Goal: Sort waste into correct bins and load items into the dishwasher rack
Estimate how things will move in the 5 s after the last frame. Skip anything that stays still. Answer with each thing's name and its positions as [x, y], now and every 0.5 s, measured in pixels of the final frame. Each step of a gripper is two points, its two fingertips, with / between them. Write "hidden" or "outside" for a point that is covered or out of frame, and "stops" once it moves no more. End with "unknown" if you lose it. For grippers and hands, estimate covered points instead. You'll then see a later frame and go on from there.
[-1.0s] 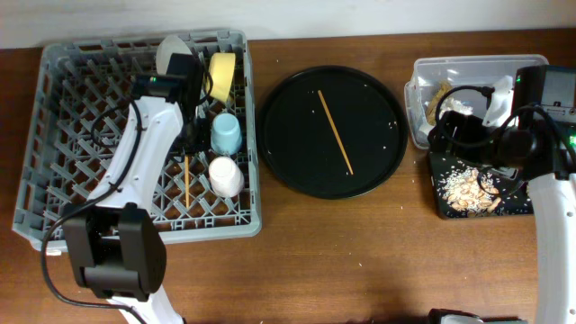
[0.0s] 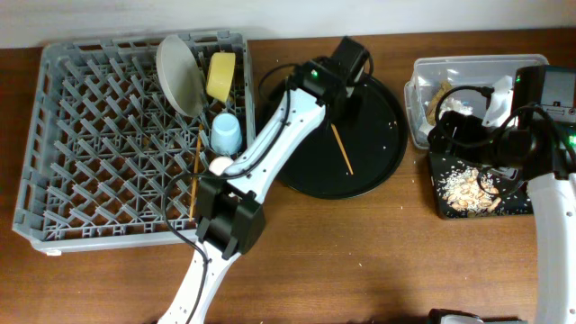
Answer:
wooden chopstick: [335, 132] [334, 134] [333, 136] [290, 140] [219, 146] [191, 167] stops
robot's left gripper: [332, 115]/[353, 120] [336, 129]/[351, 131] [333, 145]/[341, 145] [321, 147]/[321, 147] [240, 104]/[240, 104] [192, 172]/[198, 171] [132, 148]/[190, 141] [135, 149]/[192, 143] [135, 149]/[192, 143] [135, 149]/[192, 143] [146, 155]/[198, 150]
robot's right gripper: [430, 137]/[475, 154] [430, 137]/[475, 154] [430, 137]/[475, 154] [430, 137]/[475, 154] [430, 137]/[475, 154] [430, 137]/[475, 154] [430, 137]/[475, 154] [427, 99]/[475, 110] [407, 188]/[450, 190] [406, 194]/[449, 196] [406, 195]/[449, 196]

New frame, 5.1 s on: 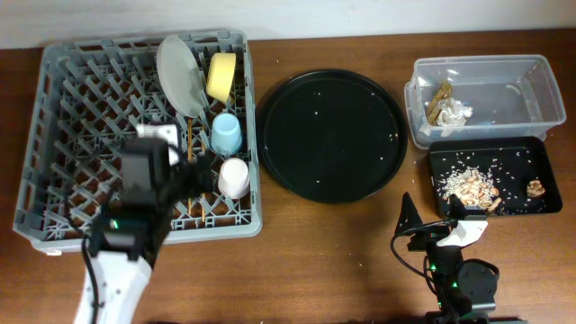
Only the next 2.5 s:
robot's left gripper: [155, 165]/[204, 160] [164, 211]/[210, 214] [148, 207]/[198, 207] stops

